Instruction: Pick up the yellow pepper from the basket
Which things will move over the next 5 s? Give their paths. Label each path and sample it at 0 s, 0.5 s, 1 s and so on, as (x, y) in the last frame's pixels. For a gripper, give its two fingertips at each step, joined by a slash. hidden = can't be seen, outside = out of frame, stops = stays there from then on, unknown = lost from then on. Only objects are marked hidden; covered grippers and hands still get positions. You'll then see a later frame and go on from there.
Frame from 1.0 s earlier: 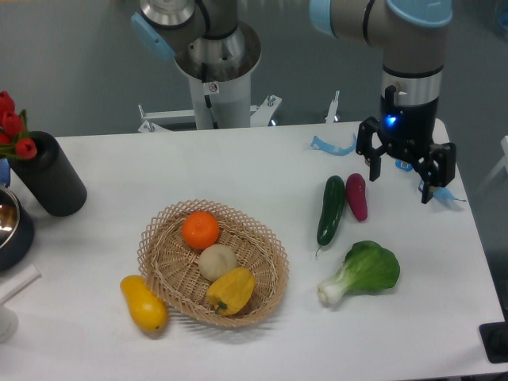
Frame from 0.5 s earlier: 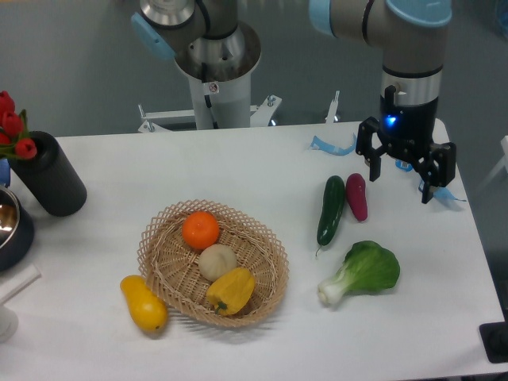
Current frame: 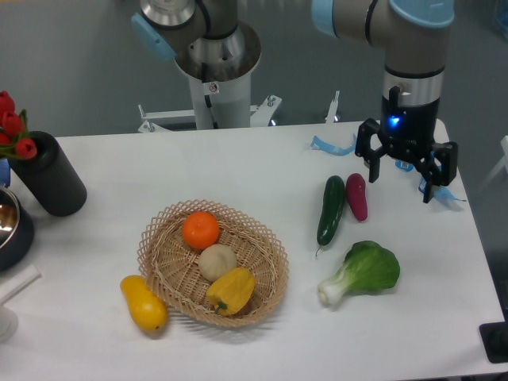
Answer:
yellow bell pepper: (231, 291) (231, 291) (231, 291) (231, 291) (231, 291) (231, 291) (231, 291) (231, 291) (232, 290) (258, 284) (318, 271)
gripper: (425, 200)/(376, 181) (416, 204)/(363, 190) (376, 236)/(324, 224) (309, 270)/(263, 251) (270, 282)/(229, 261) (267, 291)/(228, 270) (261, 293)/(222, 271) (258, 295)/(220, 273) (246, 291)/(231, 282) (264, 279)/(247, 271) (336, 269)/(316, 262)

